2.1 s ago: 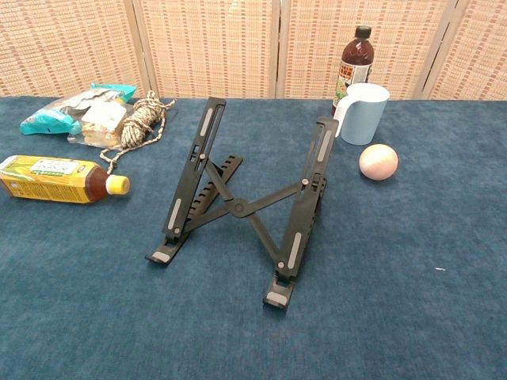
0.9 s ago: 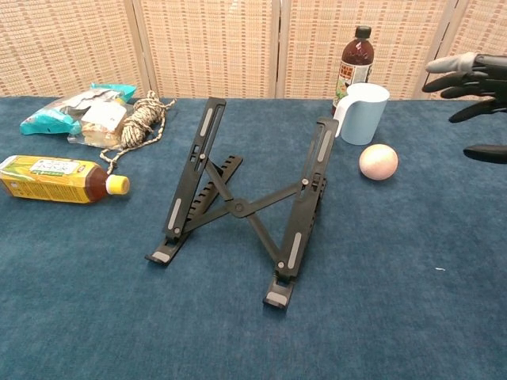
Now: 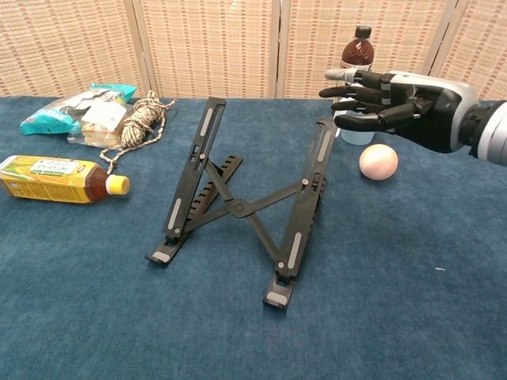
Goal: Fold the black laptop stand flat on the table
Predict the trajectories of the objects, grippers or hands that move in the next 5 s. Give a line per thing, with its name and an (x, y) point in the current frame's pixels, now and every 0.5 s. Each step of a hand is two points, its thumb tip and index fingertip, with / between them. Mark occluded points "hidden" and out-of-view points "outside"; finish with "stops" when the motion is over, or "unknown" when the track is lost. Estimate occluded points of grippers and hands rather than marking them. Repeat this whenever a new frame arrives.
black laptop stand: (246, 202) (241, 203) (234, 198) (224, 202) (221, 209) (219, 211) (219, 211) (219, 212) (219, 212) (218, 214) (216, 216)
right hand: (335, 120)/(326, 74) (301, 108)/(294, 70) (308, 82)/(275, 29) (294, 95)/(233, 25) (285, 111)/(206, 22) (301, 124)/(215, 26) (325, 184)/(254, 77) (324, 248)/(259, 133) (324, 268)/(264, 158) (319, 283)/(262, 177) (311, 297)/(260, 194)

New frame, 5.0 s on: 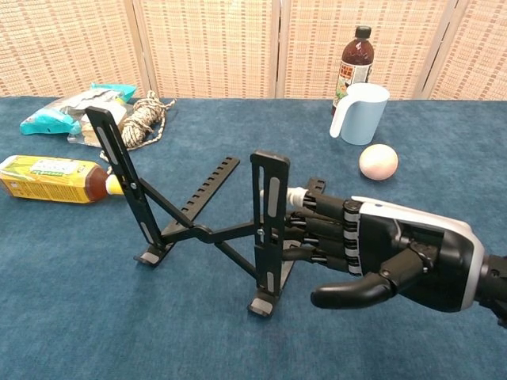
left hand: outside outside (33, 188)/(66, 133) (96, 215)/(137, 162) (117, 238)/(163, 187) (117, 248)/(162, 198) (113, 251)/(157, 203) (101, 237)/(145, 189) (61, 195)/(93, 150) (32, 179)/(64, 131) (24, 181)/(57, 132)
right hand: (311, 297)/(260, 194) (347, 233)/(285, 132) (395, 95)/(328, 21) (410, 66)/(345, 3) (414, 76)/(351, 11) (412, 83)/(350, 17) (410, 90)/(348, 22) (408, 129)/(341, 48) (392, 206)/(309, 112) (316, 209)/(258, 112) (286, 165)/(262, 83)

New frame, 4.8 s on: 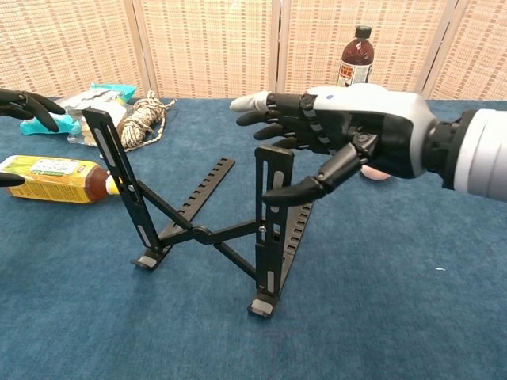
black laptop stand: (215, 216) (235, 212) (235, 226) (235, 226) (235, 226) (235, 226) (235, 226) (235, 226) (235, 226) (233, 225) (231, 222)
left hand: (25, 180)/(57, 131) (23, 183)/(58, 133) (68, 186)/(107, 144) (126, 184)/(163, 149) (167, 185)/(206, 148) (183, 188)/(221, 149) (176, 186)/(211, 148) (175, 187)/(208, 149) (184, 192)/(216, 154) (185, 193)/(219, 156) (185, 194)/(219, 157)
right hand: (263, 198)/(231, 106) (319, 116)/(308, 47) (369, 146)/(318, 46) (391, 199)/(311, 110) (372, 218)/(289, 136) (362, 227)/(281, 152) (338, 225)/(259, 159) (315, 232)/(235, 173) (300, 246)/(217, 189) (295, 247)/(211, 192) (288, 244)/(203, 190)

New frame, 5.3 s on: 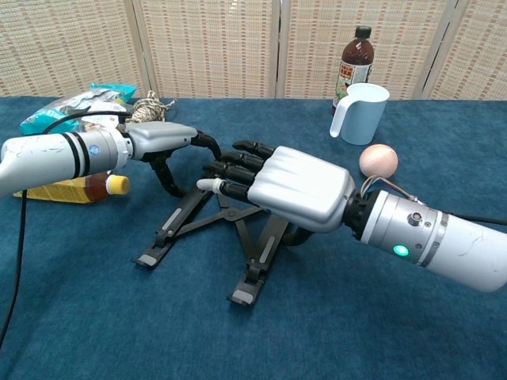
left hand: (185, 195)/(219, 158) (187, 199)/(221, 161) (191, 203)/(223, 164) (188, 202)/(219, 160) (164, 169)/(194, 126) (146, 149)/(173, 104) (135, 147)/(161, 102) (129, 149)/(156, 105) (128, 152)/(154, 108) (128, 154)/(154, 109) (123, 149)/(150, 102)
right hand: (283, 240)/(197, 184) (268, 228)/(184, 168) (257, 221)/(175, 158) (260, 220)/(179, 155) (275, 236)/(187, 171) (281, 244)/(187, 196) (268, 245)/(177, 209) (266, 246)/(176, 214) (259, 241)/(179, 211) (247, 233)/(196, 217) (255, 216)/(202, 188)

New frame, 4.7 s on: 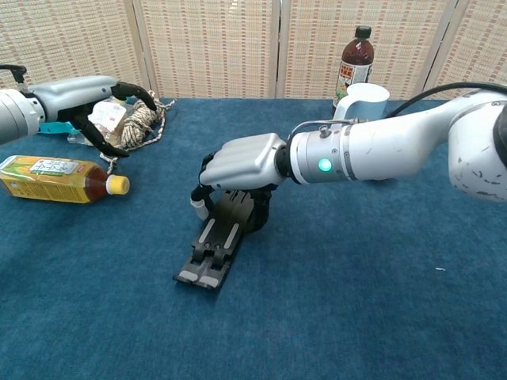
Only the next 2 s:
left hand: (128, 154)/(154, 109) (119, 144)/(146, 95) (77, 133)/(102, 81) outside outside
right hand: (245, 230)/(204, 217) (263, 203)/(200, 163) (338, 137)/(279, 65) (503, 126)/(459, 33) outside

